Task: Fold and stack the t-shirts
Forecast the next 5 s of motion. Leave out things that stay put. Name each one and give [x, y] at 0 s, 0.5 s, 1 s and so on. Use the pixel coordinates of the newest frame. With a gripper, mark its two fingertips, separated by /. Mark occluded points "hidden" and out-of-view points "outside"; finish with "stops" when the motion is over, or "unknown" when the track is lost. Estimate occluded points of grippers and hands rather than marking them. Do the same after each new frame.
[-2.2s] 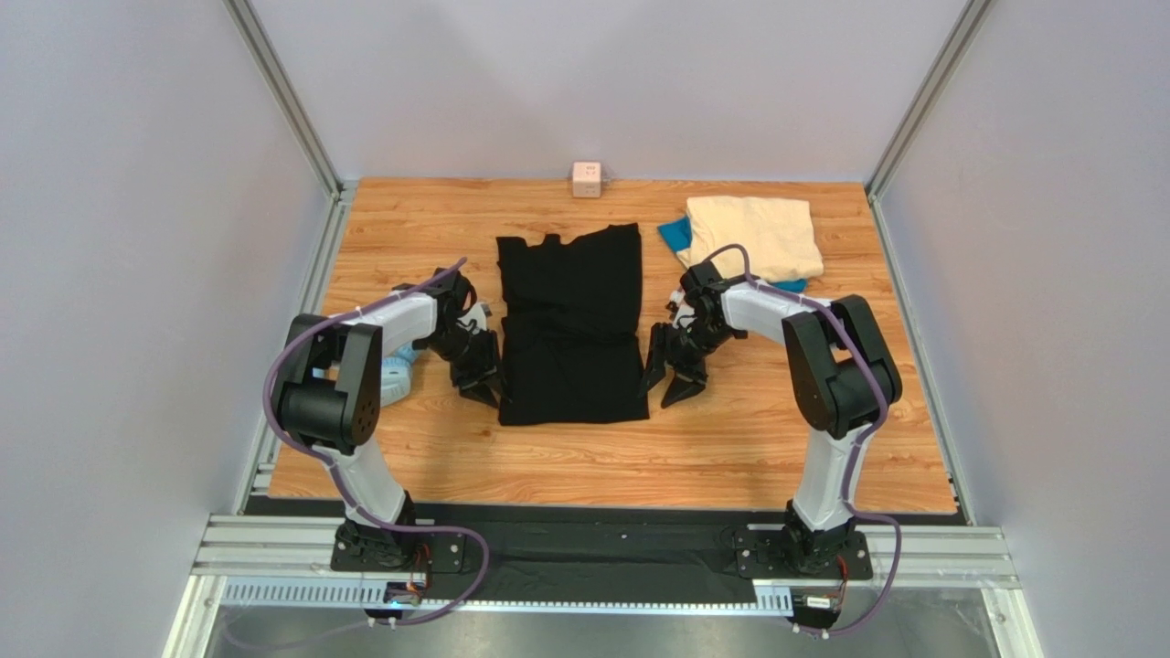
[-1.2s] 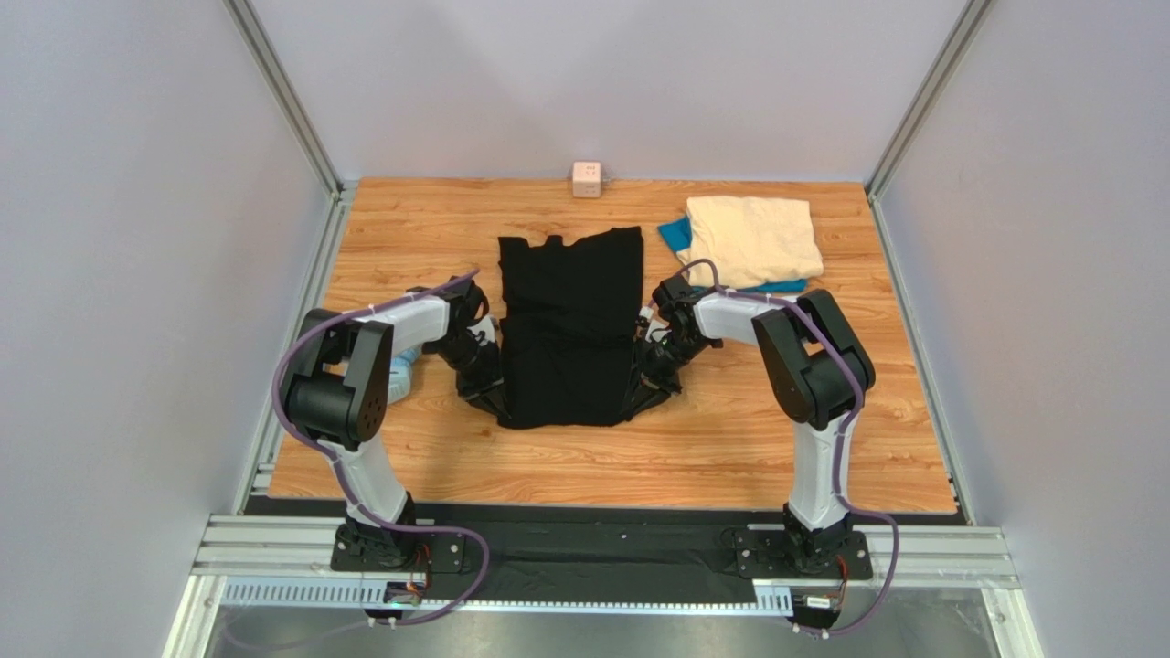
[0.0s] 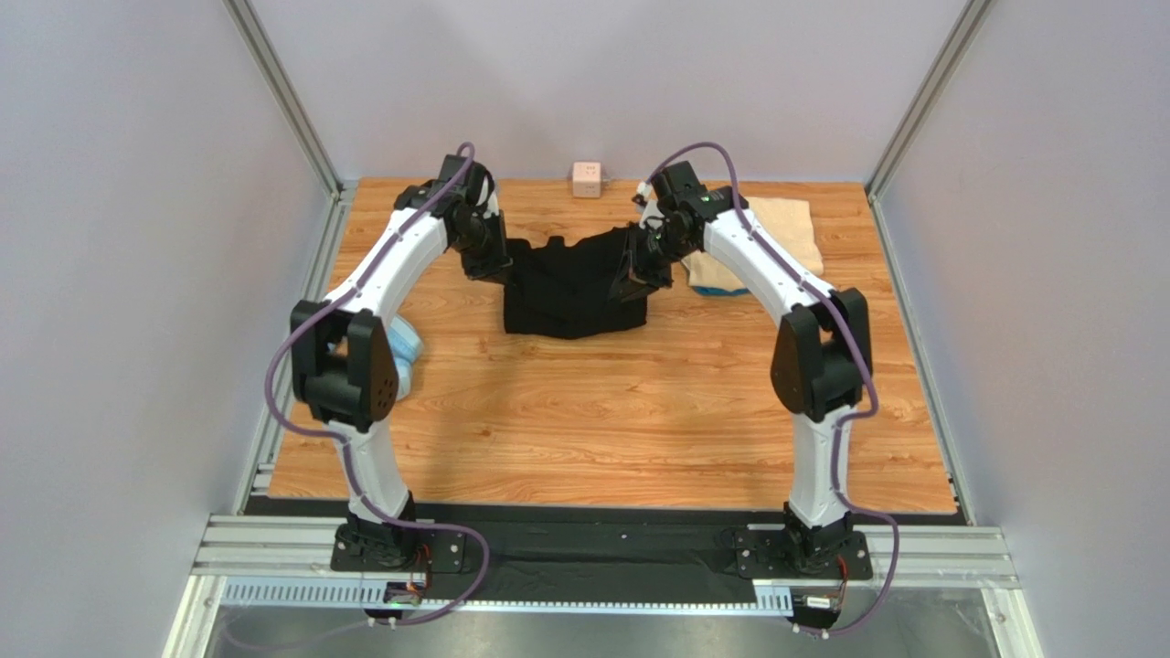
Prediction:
black t-shirt: [576, 285] [578, 280] [584, 268] [587, 263] [587, 263] [587, 262] [586, 262] [578, 267] [580, 272] [588, 301] [594, 378]
robot's left gripper: [514, 282]/[514, 282] [520, 257]/[520, 257] [533, 246]/[533, 246] [520, 227]/[532, 223] [527, 215]/[536, 213] [561, 265]/[568, 263] [562, 254]/[570, 251] [546, 267]/[554, 265] [543, 297]/[550, 296] [547, 306]/[552, 305] [523, 381]/[529, 380]
robot's right gripper: [613, 300]/[613, 300] [626, 273]/[626, 273] [629, 247]/[638, 255] [631, 206]/[641, 221] [643, 189]/[651, 204] [601, 236]/[610, 247] [608, 230]/[617, 243] [612, 214]/[622, 228] [599, 270]/[611, 283] [607, 312]/[621, 321] [616, 395]/[633, 402]

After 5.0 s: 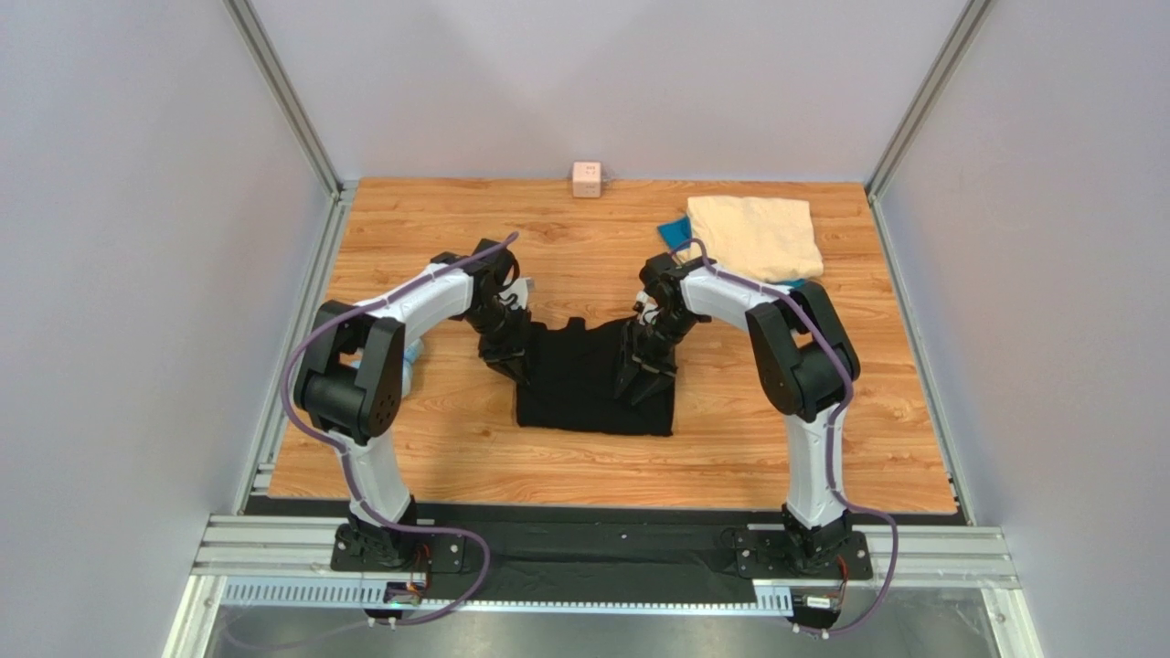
robot's left gripper: [524, 380]/[529, 380] [502, 356]/[519, 354] [508, 393]/[524, 389] [519, 403]/[534, 397] [543, 397]/[556, 392] [549, 393]/[562, 389] [549, 394]/[552, 393] [536, 397]/[539, 397] [525, 402]/[528, 402] stops
robot's right gripper: [616, 395]/[632, 401] [588, 307]/[606, 313] [590, 368]/[607, 372] [594, 380]/[610, 384] [595, 385]/[610, 390] [598, 391]/[612, 396] [631, 370]/[658, 375] [674, 406]/[709, 412] [654, 400]/[684, 411] [657, 398]/[688, 408] [647, 400]/[676, 412]

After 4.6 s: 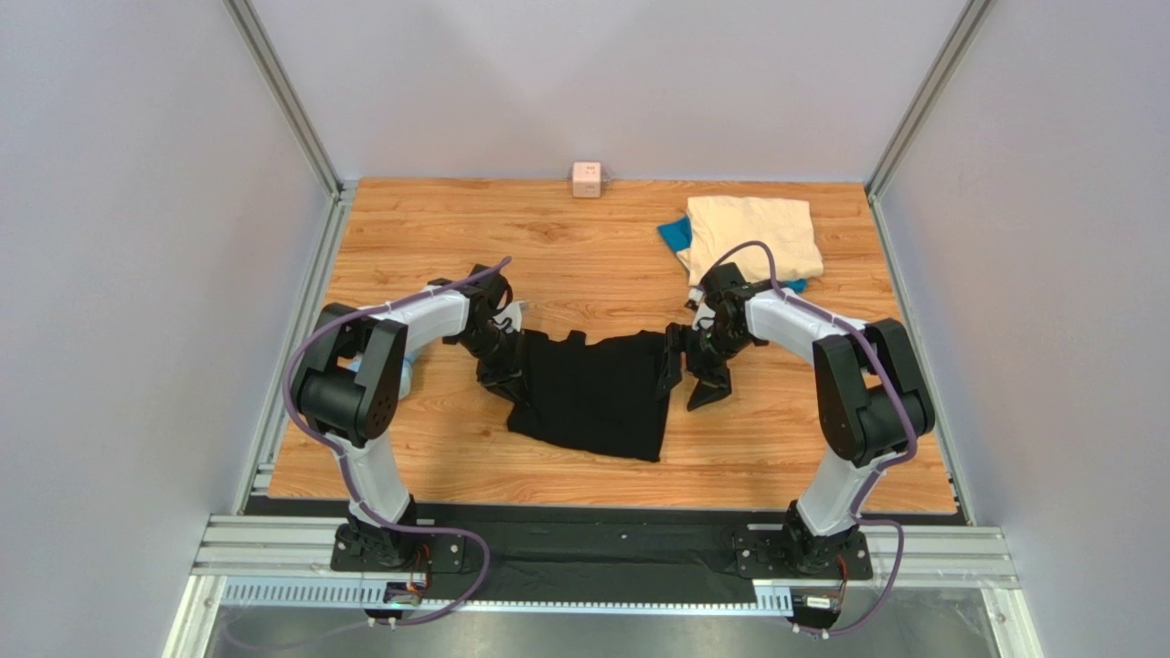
black t-shirt: [590, 393] [590, 393] [585, 398] [583, 396] [578, 387] [585, 349] [618, 266] [665, 248] [713, 225] [746, 232] [744, 236]
robot's left gripper: [524, 403]/[527, 402] [524, 404]/[527, 403] [523, 405]/[526, 404] [521, 407]/[524, 407] [521, 409]/[524, 409] [504, 404]/[513, 402] [485, 406]/[494, 405] [484, 414]/[492, 413] [487, 425]/[494, 424] [492, 430]/[499, 429] [498, 430]/[504, 429]
robot's right gripper: [656, 398]/[686, 408] [643, 399]/[670, 413] [618, 408]/[645, 422] [608, 399]/[634, 414] [602, 389]/[611, 395] [608, 342]/[608, 342] [650, 254]/[650, 254] [688, 235]/[688, 235] [746, 216]/[746, 216] [788, 235]/[791, 236] [801, 241]/[822, 251]

